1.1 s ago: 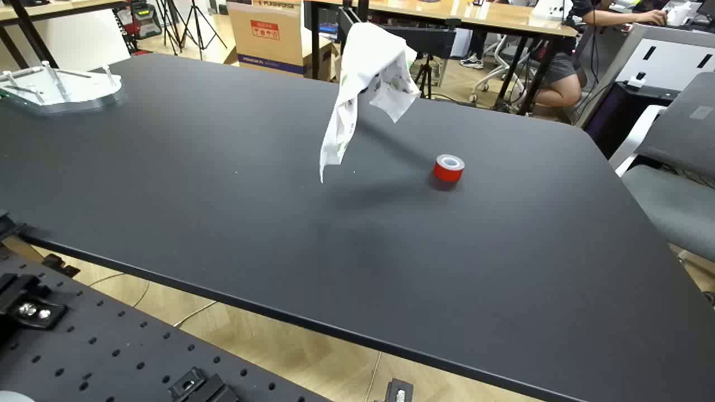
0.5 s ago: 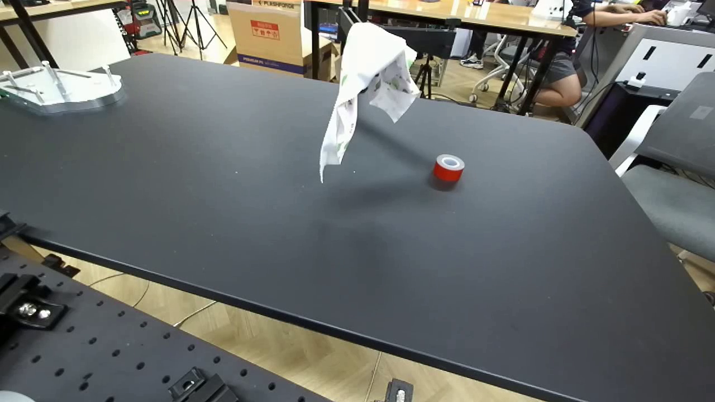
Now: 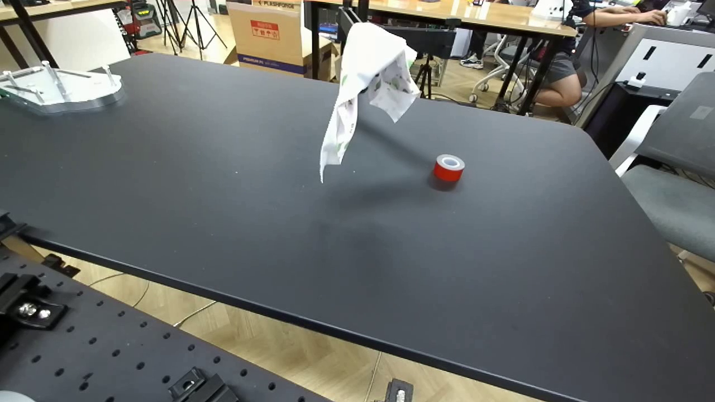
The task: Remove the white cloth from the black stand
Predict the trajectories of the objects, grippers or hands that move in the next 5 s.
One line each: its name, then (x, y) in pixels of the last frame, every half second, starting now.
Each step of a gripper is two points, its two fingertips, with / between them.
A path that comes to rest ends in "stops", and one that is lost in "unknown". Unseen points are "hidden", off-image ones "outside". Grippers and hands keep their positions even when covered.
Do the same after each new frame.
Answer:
white patterned cloth: (366, 82) (366, 82) (366, 82) (366, 82) (366, 82) (366, 82) (366, 82) (367, 82) (369, 83) (379, 88) (378, 76)
black robot gripper: outside outside outside outside outside outside (345, 18)/(409, 32) (344, 34)/(411, 48) (354, 38)/(395, 52) (370, 48)/(378, 50) (369, 27)/(377, 29)

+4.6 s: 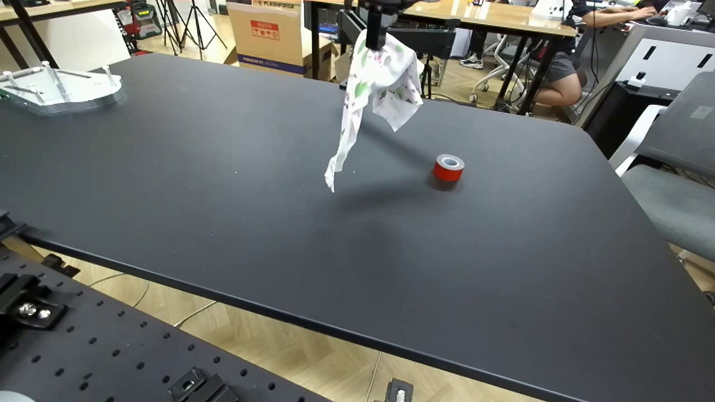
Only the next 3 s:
white patterned cloth: (378, 87) (378, 74) (369, 50) (317, 31) (291, 52) (282, 89) (273, 125)
black robot gripper: (370, 48)/(378, 50) (369, 22)/(376, 24) outside outside outside outside (225, 70)/(265, 74)

